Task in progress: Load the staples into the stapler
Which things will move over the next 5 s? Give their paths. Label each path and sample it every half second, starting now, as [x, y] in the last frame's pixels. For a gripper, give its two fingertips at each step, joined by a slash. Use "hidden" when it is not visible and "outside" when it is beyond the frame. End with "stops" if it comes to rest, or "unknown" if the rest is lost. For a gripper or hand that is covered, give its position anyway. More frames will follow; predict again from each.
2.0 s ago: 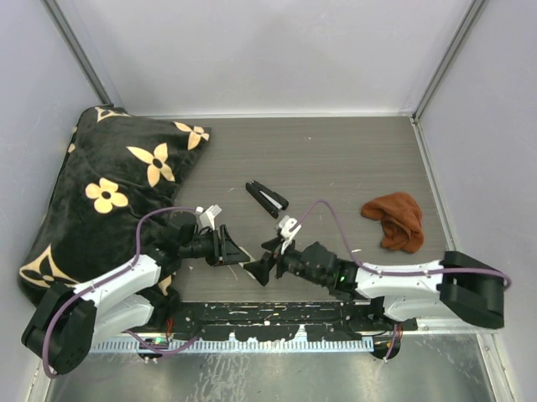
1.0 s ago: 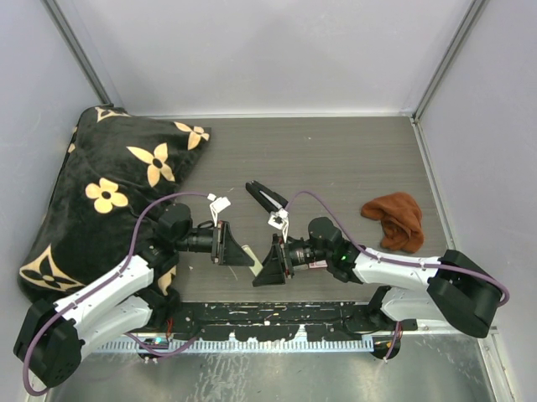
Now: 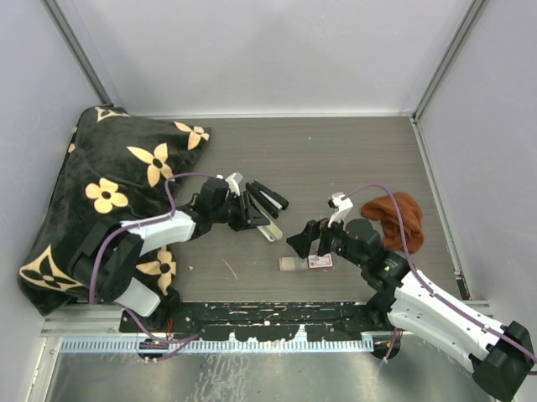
beige stapler: [268, 229] [269, 223] [262, 223] [261, 223] [261, 223] [261, 223] [260, 224] [256, 229] [256, 229] [256, 230] [260, 233]
robot's left gripper: [260, 225]/[268, 222] [257, 220]/[272, 216] [229, 205]/[252, 203] [154, 194]/[176, 181] [201, 207]/[223, 202] [208, 210]/[229, 204] [226, 215]/[243, 208] [249, 222]/[260, 214] [253, 220]/[259, 215] [253, 225]/[260, 218] [255, 226]/[260, 222]
robot's right gripper: [288, 239]/[310, 230] [295, 236]/[319, 229] [292, 230]/[318, 224] [340, 192]/[364, 200] [271, 228]/[291, 215] [258, 228]/[271, 217] [259, 228]/[266, 222] [257, 234]/[263, 227] [256, 234]/[262, 227] [256, 234]/[262, 228] [251, 235]/[269, 219]

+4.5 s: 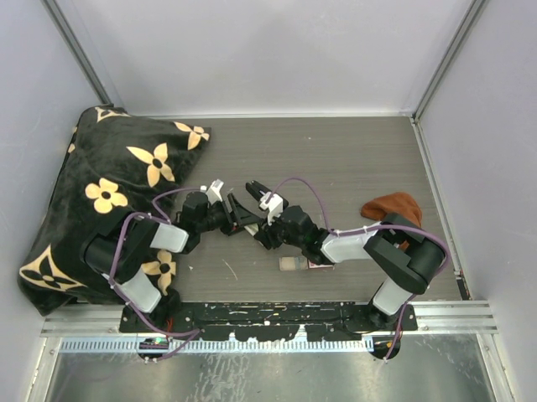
beige stapler: [256, 230] [261, 233] [263, 224] [261, 224] [259, 222] [258, 225] [258, 225] [257, 224] [257, 224] [256, 221] [260, 217]
robot's left gripper: [253, 225]/[260, 219] [255, 226]/[260, 222] [258, 214]/[262, 211] [257, 216]/[260, 213] [255, 215]/[258, 212] [256, 217]/[259, 216] [255, 216]/[259, 215] [256, 215]/[259, 214] [255, 216]/[259, 214] [247, 212]/[254, 208] [252, 213]/[259, 208]
robot's right gripper: [256, 234]/[262, 228] [251, 235]/[269, 219] [259, 229]/[270, 215] [258, 245]/[261, 238] [256, 241]/[258, 237] [255, 239]/[257, 235] [256, 240]/[258, 236] [256, 243]/[257, 240] [256, 245]/[259, 238] [275, 219]/[292, 212] [292, 214]/[315, 207]

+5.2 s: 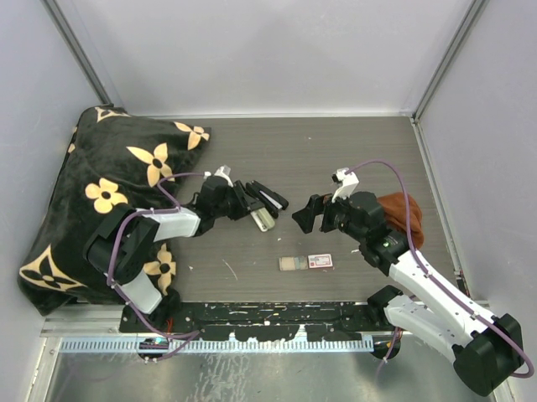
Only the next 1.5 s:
robot's left gripper: [254, 209]/[262, 205] [241, 212]/[259, 206] [202, 189]/[226, 185] [142, 206]/[168, 197]
robot's right gripper: [293, 215]/[317, 208] [294, 215]/[318, 208] [307, 205]/[333, 203] [361, 195]/[387, 204]

